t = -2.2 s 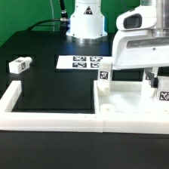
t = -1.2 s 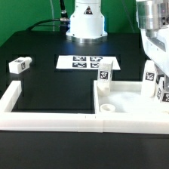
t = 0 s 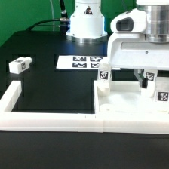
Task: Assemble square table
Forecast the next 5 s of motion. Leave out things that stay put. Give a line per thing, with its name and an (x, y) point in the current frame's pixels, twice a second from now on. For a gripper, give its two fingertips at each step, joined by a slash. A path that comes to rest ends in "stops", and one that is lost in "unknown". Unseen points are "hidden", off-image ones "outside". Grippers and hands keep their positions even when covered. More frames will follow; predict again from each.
gripper: (147, 88)/outside (153, 87)/(167, 90) (160, 85)/(167, 91) (166, 87)/(167, 94) (160, 83)/outside (149, 85)/outside (154, 89)/outside (160, 89)/outside (167, 90)/outside outside outside

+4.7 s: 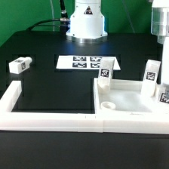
white table leg: (164, 96) (163, 96) (162, 95) (162, 95) (162, 95) (161, 95) (160, 95) (159, 95) (161, 96) stops
white square tabletop: (134, 98) (133, 99) (132, 98) (132, 98) (132, 98) (132, 98) (131, 98) (131, 98) (133, 99) (133, 99) (132, 98)
gripper: outside (165, 84)/(167, 94) (157, 77)/(163, 85) (157, 81)/outside (154, 84)/outside (140, 87)/outside (145, 88)/outside (153, 88)/(167, 89) (156, 88)/outside (161, 87)/(166, 92) (162, 87)/(161, 92)

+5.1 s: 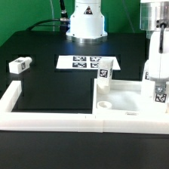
gripper: (161, 87)/(160, 92) (151, 77)/(152, 84) (130, 62)/(133, 67) (119, 60)/(124, 64) (78, 46)/(91, 47) (72, 48)/(92, 48) (34, 51)/(57, 52) (30, 53)/(52, 54) (2, 51)/(22, 49) outside/(16, 51) (4, 58)/(22, 59)

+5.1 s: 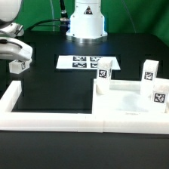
white table leg: (20, 65) (20, 65) (17, 62) (18, 61) (18, 61) (18, 61) (18, 61) (18, 61) (19, 61) (21, 59) (26, 55)
gripper: (4, 58)/(22, 59) (10, 63)/(27, 65) (13, 63)/(23, 64) (18, 63)/(18, 63) (18, 63)/(18, 63) (13, 62)/(22, 63) (3, 55)/(20, 56) (8, 57)/(24, 58) (13, 58)/(23, 59) (14, 58)/(21, 59) (19, 53)/(26, 56)

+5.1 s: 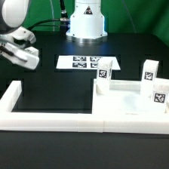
white table leg: (27, 54) (29, 55) (33, 57) (39, 61) (37, 65) (36, 69) stops
gripper: (21, 52)/(27, 56) (23, 52)/(28, 58) (28, 52)/(32, 59) (36, 55)/(39, 63) (36, 57)/(39, 64) (34, 53)/(40, 69) (34, 53)/(40, 69) (39, 43)/(47, 59) (43, 41)/(51, 57) (48, 40)/(65, 52) (48, 40)/(65, 52)

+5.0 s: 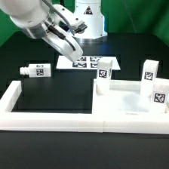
gripper: (48, 40)/(65, 52) (48, 44)/(70, 50) (51, 50)/(74, 50) (52, 53)/(75, 46) (49, 63)/(66, 50) (49, 64)/(66, 51) (37, 62)/(50, 50) (35, 63)/(46, 52) (30, 72)/(40, 61) (32, 70)/(38, 64) (33, 69)/(37, 64)

